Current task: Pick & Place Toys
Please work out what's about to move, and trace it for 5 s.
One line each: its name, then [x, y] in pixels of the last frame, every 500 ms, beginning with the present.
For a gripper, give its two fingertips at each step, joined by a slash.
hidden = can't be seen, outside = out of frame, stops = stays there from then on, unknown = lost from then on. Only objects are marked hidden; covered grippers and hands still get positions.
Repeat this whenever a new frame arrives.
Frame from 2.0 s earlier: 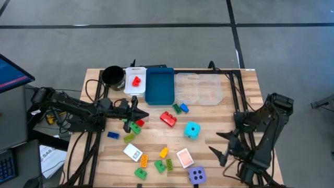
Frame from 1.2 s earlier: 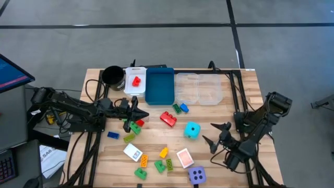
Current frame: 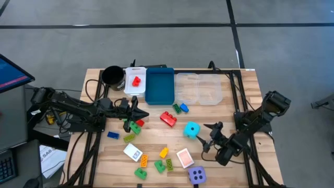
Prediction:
turquoise die: [192, 130] [190, 128] [189, 127] [188, 125] [187, 125] [182, 117] [174, 105] [166, 93] [168, 78] [164, 73] [158, 76]
robot's right gripper: [196, 136]/[203, 125] [193, 136]/[200, 125] [189, 134]/[196, 123] [186, 131]/[194, 121] [186, 129]/[193, 121] [186, 128]/[192, 121] [180, 126]/[186, 118] [166, 97]/[172, 90] [169, 76]/[175, 70] [166, 78]/[171, 72] [156, 78]/[162, 71]

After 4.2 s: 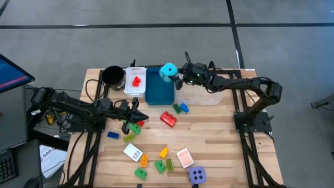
turquoise die: [169, 72] [161, 74] [158, 80] [157, 80] stops
robot's left gripper: [149, 118]/[149, 118] [149, 118]/[149, 118] [149, 119]/[149, 119] [149, 119]/[149, 119] [149, 119]/[149, 119] [147, 126]/[147, 126] [145, 129]/[145, 129] [143, 127]/[143, 127] stops
robot's right gripper: [168, 76]/[174, 70] [162, 78]/[167, 72] [154, 77]/[161, 69] [154, 88]/[159, 78] [171, 109]/[180, 97] [184, 145]/[191, 131] [201, 175]/[202, 157] outside/[212, 170] outside/[211, 171] [210, 183]/[211, 167] [207, 182]/[209, 166]

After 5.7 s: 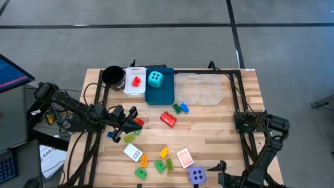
purple die: [197, 175] [196, 174] [196, 173] [194, 174] [191, 173] [185, 158] [183, 147] [180, 148] [176, 148] [173, 147] [171, 147]
red-backed card deck: [185, 158] [185, 158] [185, 158] [185, 158] [185, 155] [181, 143] [178, 134] [177, 133] stops
robot's right gripper: outside/[207, 171] outside/[206, 173] [202, 180]/[204, 164] [200, 186]/[200, 169] [196, 183]/[197, 166] [189, 161]/[195, 147] [186, 158]/[194, 147] [180, 163]/[187, 152] [174, 155]/[183, 147] [169, 147]/[179, 141] [166, 148]/[176, 139]

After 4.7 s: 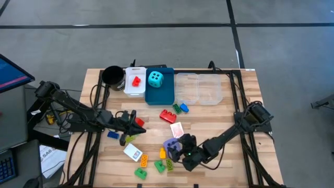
purple die: [172, 147] [170, 147] [171, 147] [171, 147] [171, 147] [171, 147] [172, 145] [175, 141] [177, 137] [178, 135] [178, 135]
red-backed card deck: [177, 131] [177, 131] [177, 130] [177, 130] [177, 130] [177, 130] [178, 129] [179, 126] [180, 123] stops
robot's left gripper: [146, 131]/[146, 131] [146, 131]/[146, 131] [146, 131]/[146, 131] [145, 144]/[145, 144] [161, 159]/[161, 159] [166, 157]/[166, 157] [167, 154]/[167, 154] [179, 151]/[179, 151] [177, 144]/[177, 144] [161, 134]/[161, 134] [168, 130]/[168, 130]
robot's right gripper: [167, 147]/[177, 140] [166, 147]/[176, 137] [168, 154]/[178, 142] [169, 161]/[178, 149] [167, 159]/[176, 146] [170, 161]/[179, 146] [170, 160]/[180, 146] [171, 161]/[181, 147] [173, 162]/[182, 148] [170, 160]/[180, 147] [169, 157]/[179, 145]

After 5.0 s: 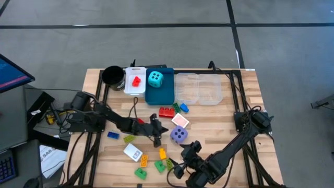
robot's left gripper: [168, 130]/[168, 130] [171, 130]/[171, 130] [171, 128]/[171, 128] [171, 127]/[171, 127] [171, 131]/[171, 131] [170, 137]/[170, 137] stops

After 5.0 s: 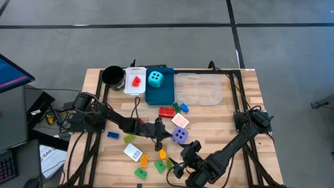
robot's left gripper: [172, 135]/[172, 135] [173, 136]/[173, 136] [172, 129]/[172, 129] [175, 140]/[175, 140] [169, 134]/[169, 134] [152, 123]/[152, 123] [148, 119]/[148, 119] [148, 118]/[148, 118] [148, 118]/[148, 118] [148, 118]/[148, 118] [147, 111]/[147, 111]
robot's right gripper: [169, 158]/[179, 145] [169, 158]/[179, 145] [169, 158]/[179, 145] [169, 158]/[179, 145] [175, 156]/[185, 143] [198, 157]/[207, 144] [203, 143]/[210, 132] [208, 138]/[213, 127] [209, 148]/[210, 134] [209, 145]/[210, 131] [208, 143]/[209, 129]

